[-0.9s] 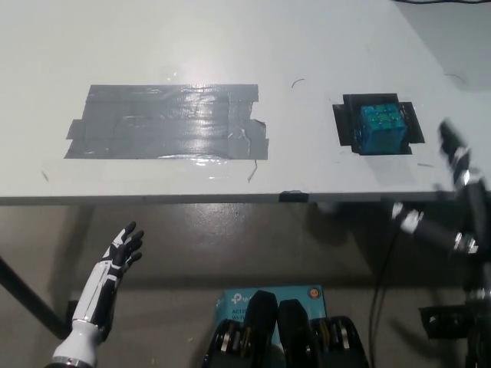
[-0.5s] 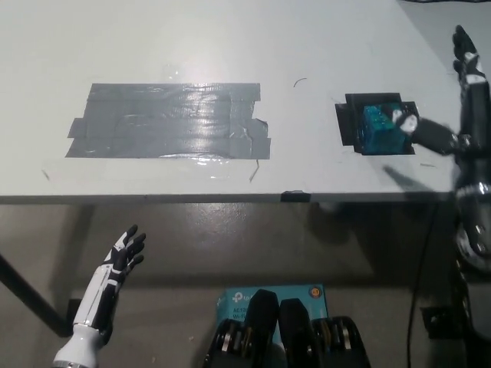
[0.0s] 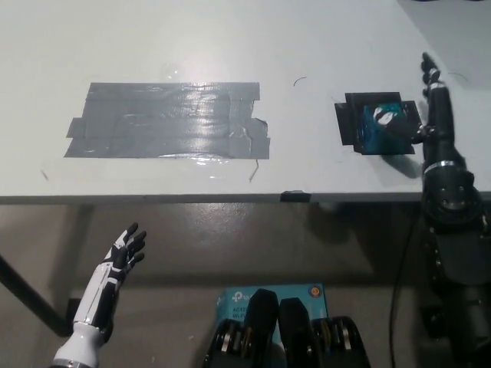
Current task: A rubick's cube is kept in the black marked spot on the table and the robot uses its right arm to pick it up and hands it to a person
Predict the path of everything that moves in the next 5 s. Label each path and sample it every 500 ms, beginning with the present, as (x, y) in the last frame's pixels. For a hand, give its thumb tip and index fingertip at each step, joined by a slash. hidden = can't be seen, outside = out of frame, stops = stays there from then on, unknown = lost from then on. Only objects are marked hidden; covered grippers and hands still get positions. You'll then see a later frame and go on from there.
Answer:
teal Rubik's cube: (383, 129) (383, 129) (384, 127) (388, 119) (387, 120) (414, 75) hidden (313, 5) (300, 32) (292, 47) (285, 25)
left robot hand: (124, 247)/(137, 223) (124, 245)/(137, 221) (124, 243)/(137, 220) (124, 241)/(137, 218) (124, 236)/(137, 212) (124, 237)/(137, 213) (125, 235)/(138, 211) (126, 233)/(139, 210) (127, 233)/(141, 209) (128, 231)/(142, 208) (129, 229)/(143, 205)
right robot hand: (368, 110)/(425, 53) (351, 139)/(402, 89) (356, 126)/(396, 87) (376, 97)/(387, 90) (374, 98)/(394, 86) (404, 55)/(428, 34) outside (289, 1)/(330, 0) (275, 17)/(314, 0) (267, 42)/(310, 0) (274, 40)/(323, 0)
human hand: outside outside outside outside outside outside (253, 34)/(278, 86) (258, 34)/(285, 80) (269, 27)/(286, 69) (280, 26)/(289, 62) (281, 4)/(282, 32)

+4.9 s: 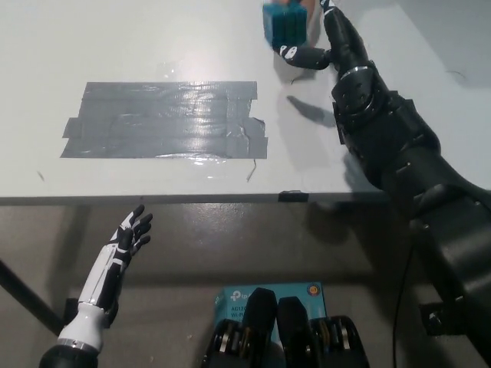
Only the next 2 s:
left robot hand: (129, 228)/(143, 205) (130, 229)/(144, 207) (131, 232)/(144, 212) (132, 234)/(145, 215) (133, 252)/(144, 232)
right robot hand: (274, 48)/(320, 0) (272, 7)/(338, 0) (316, 110)/(366, 34) (358, 223)/(408, 148) (361, 265)/(420, 183)

